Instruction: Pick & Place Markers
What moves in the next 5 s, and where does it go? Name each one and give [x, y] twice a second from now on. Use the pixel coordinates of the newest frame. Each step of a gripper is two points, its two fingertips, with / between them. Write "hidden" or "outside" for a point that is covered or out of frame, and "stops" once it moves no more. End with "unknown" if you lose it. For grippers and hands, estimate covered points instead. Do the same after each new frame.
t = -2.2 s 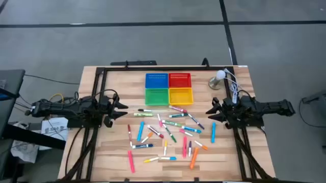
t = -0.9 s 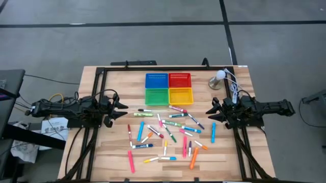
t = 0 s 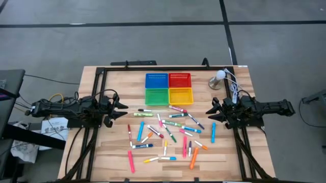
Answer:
robot's left gripper: [129, 108]/[128, 113] [129, 108]/[128, 113] [129, 108]/[128, 113] [129, 108]/[128, 113] [128, 106]/[127, 110] [146, 114]/[145, 119] [150, 115]/[149, 119] [143, 107]/[144, 112] [142, 110]/[143, 114] [142, 106]/[143, 111] [142, 107]/[143, 111]

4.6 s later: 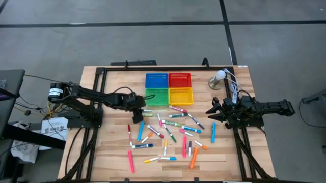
thin white marker with black cap: [145, 110] [145, 110] [145, 110] [145, 110] [144, 107] [143, 102] [143, 98] hidden hidden hidden [138, 91]
robot's left gripper: [142, 107]/[143, 111] [143, 108]/[143, 112] [143, 108]/[143, 112] [142, 109]/[143, 113] [143, 109]/[144, 113] [144, 110]/[144, 111] [143, 113]/[143, 113] [138, 102]/[138, 103] [139, 94]/[139, 100] [140, 91]/[140, 96] [140, 90]/[140, 94]

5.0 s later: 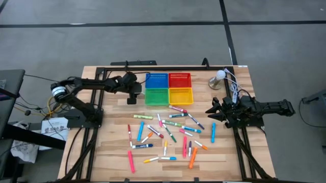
thin white marker with black cap: [138, 91] hidden hidden hidden hidden [136, 91] [136, 91] [135, 91] [136, 87] [147, 77] [158, 72]
robot's left gripper: [140, 90]/[140, 94] [143, 90]/[142, 95] [140, 89]/[141, 93] [139, 85]/[141, 88] [136, 89]/[139, 92] [135, 91]/[138, 94] [136, 92]/[137, 94] [136, 92]/[137, 93] [136, 88]/[137, 89] [149, 76]/[149, 78] [161, 71]/[162, 72]

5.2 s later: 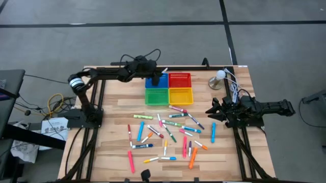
thin white marker with black cap: [162, 72] [159, 79] [158, 80] [159, 85] stops
robot's left gripper: [163, 74]/[164, 75] [159, 80]/[160, 81] [159, 82]/[159, 83] [158, 79]/[160, 82] [160, 90]/[161, 94] [152, 104]/[150, 108] [149, 119]/[149, 123] [150, 132]/[152, 134] [155, 129]/[157, 129] [149, 131]/[153, 132] [145, 139]/[149, 141]

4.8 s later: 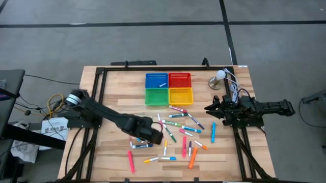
thin white marker with orange cap: [147, 138] [147, 138] [147, 138] [147, 138] [147, 138] [147, 137] [147, 136] [148, 135] [149, 121] [150, 96] [152, 72]
thick marker with dark red cap: [155, 131] [155, 131] [155, 131] [155, 131] [155, 131] [156, 131] [157, 129] [158, 127] [160, 125] stops
robot's left gripper: [149, 137]/[153, 138] [146, 137]/[149, 140] [146, 136]/[150, 139] [146, 138]/[149, 140] [147, 137]/[150, 140] [147, 136]/[150, 139] [147, 136]/[150, 139] [149, 137]/[150, 138] [151, 127]/[152, 128] [147, 96]/[148, 97] [153, 67]/[154, 69]

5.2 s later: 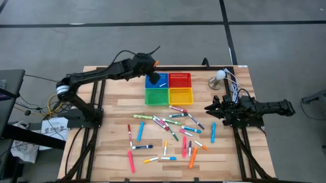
thin white marker with orange cap: [154, 67] [157, 73] [158, 80] stops
robot's left gripper: [155, 66]/[156, 67] [159, 74]/[160, 75] [160, 80]/[161, 82] [159, 81]/[159, 82] [158, 80]/[158, 82] [158, 81]/[159, 82] [158, 81]/[158, 83] [155, 74]/[157, 78] [154, 85]/[157, 89] [158, 116]/[161, 120] [162, 131]/[163, 135]

